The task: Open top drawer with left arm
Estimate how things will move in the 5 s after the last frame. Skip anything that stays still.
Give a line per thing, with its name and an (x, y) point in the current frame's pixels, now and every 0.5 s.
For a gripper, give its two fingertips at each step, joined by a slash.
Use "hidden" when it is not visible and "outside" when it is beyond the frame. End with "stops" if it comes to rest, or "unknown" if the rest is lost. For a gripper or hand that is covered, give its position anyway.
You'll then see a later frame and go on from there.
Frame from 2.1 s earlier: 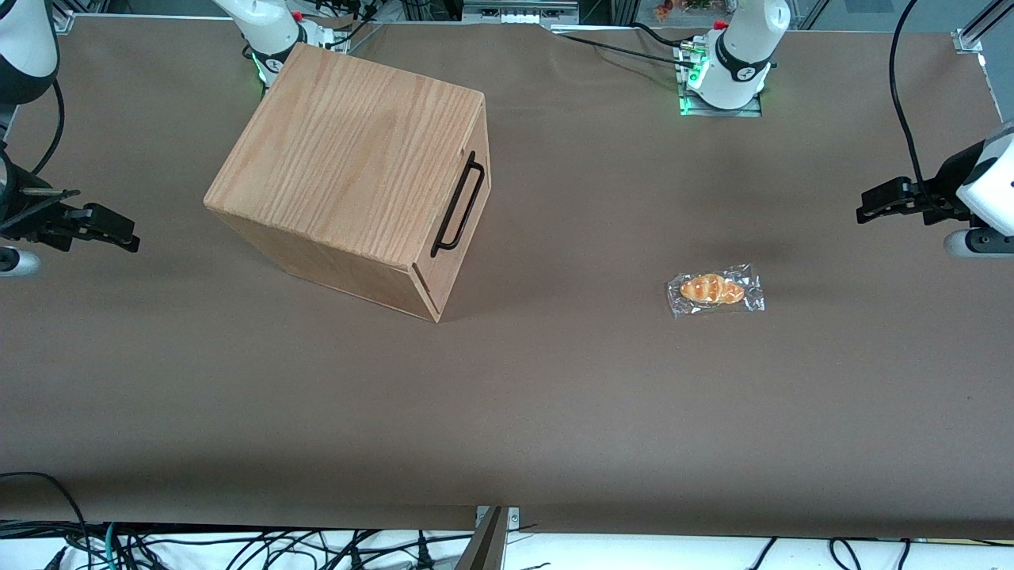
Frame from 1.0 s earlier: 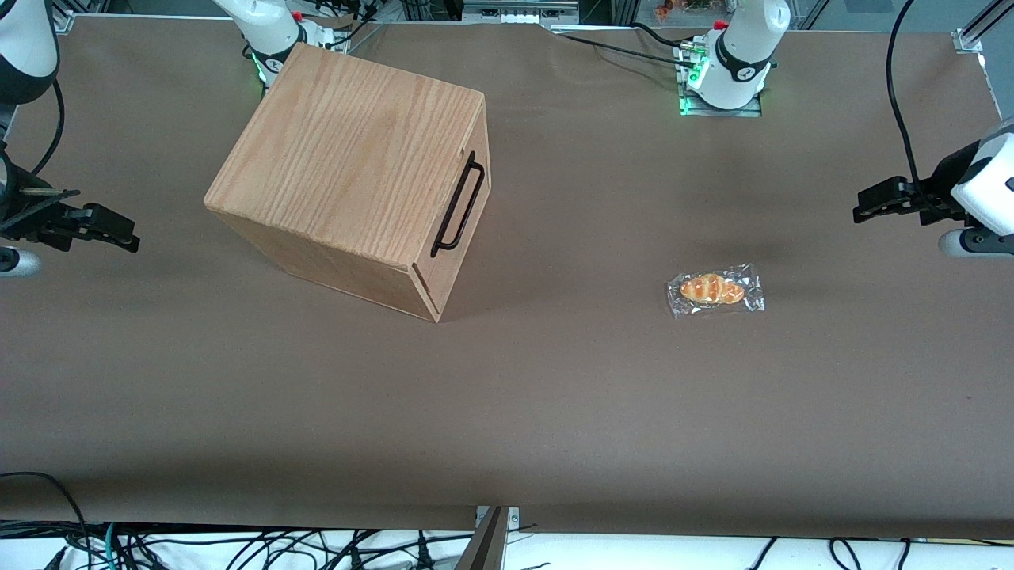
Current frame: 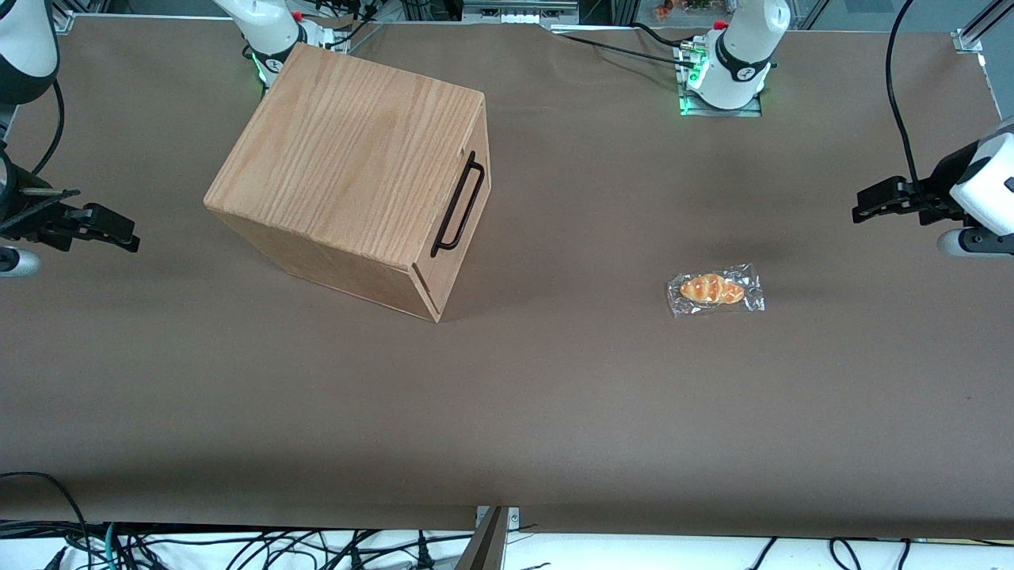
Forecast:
gripper: (862, 214)/(927, 215) (800, 208)/(864, 211) (712, 196)/(769, 201) (626, 182)/(682, 184) (569, 179)/(624, 179) (525, 168)/(579, 165) (495, 172)/(547, 168) (481, 180)/(532, 175) (472, 190)/(522, 186) (469, 202)/(518, 198) (468, 202)/(517, 199)

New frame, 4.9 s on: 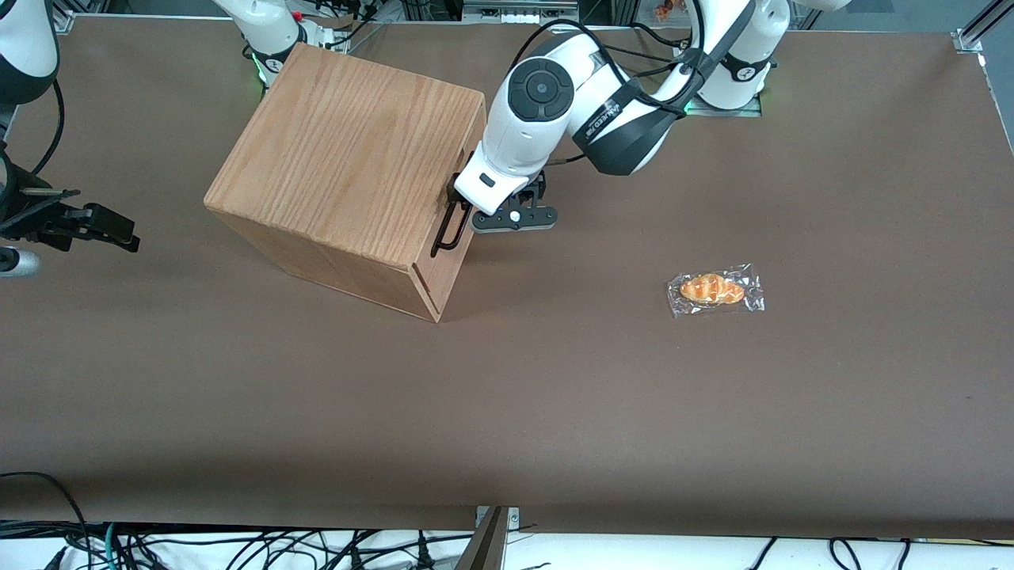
wooden top drawer with black handle: (375, 173) (375, 173) (375, 173) (376, 173) (379, 174) (386, 177) (395, 180) (405, 183) (415, 187) (422, 189) (430, 191)
gripper: (468, 201)/(517, 198) (467, 201)/(516, 199) (467, 203)/(515, 201) (468, 203)/(516, 202) (472, 205)/(520, 203) (476, 208)/(524, 206) (488, 214)/(537, 211) (497, 219)/(545, 216) (505, 224)/(553, 220) (514, 229)/(563, 225) (519, 232)/(568, 228)

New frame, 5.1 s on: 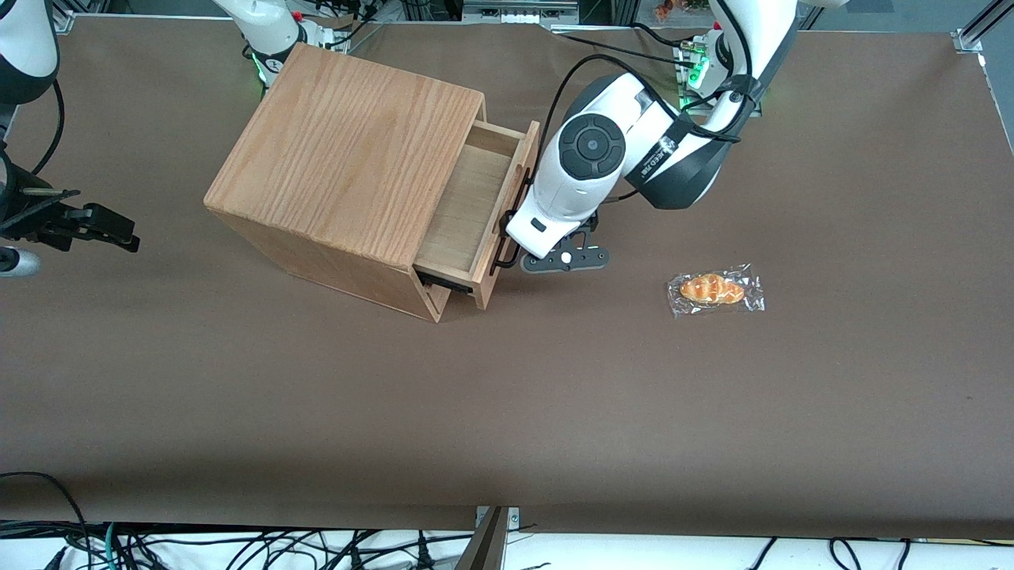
gripper: (520, 232)/(569, 229) (527, 238)/(576, 234) (528, 238)/(578, 235) (530, 235)/(580, 232) (563, 209)/(618, 205) (620, 235)/(676, 228) (696, 256)/(754, 248) (755, 267)/(813, 258) (809, 270)/(867, 263) (838, 271)/(897, 267) (860, 272)/(924, 268)

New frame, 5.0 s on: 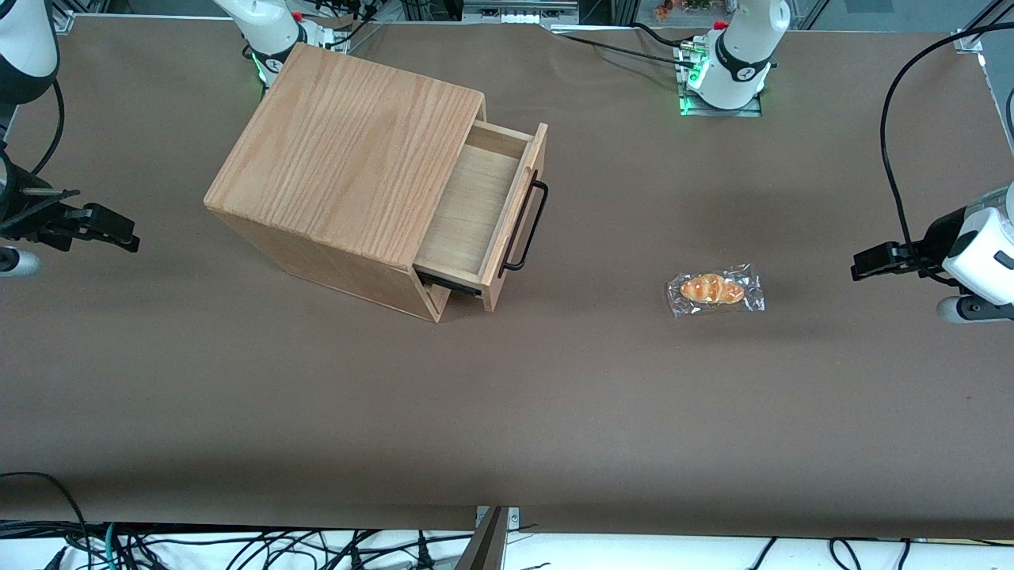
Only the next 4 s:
gripper: (861, 272)/(924, 268) (874, 272)/(942, 270) (879, 265)/(949, 266) (872, 263)/(942, 264) (845, 256)/(911, 260) (825, 246)/(893, 250) stops

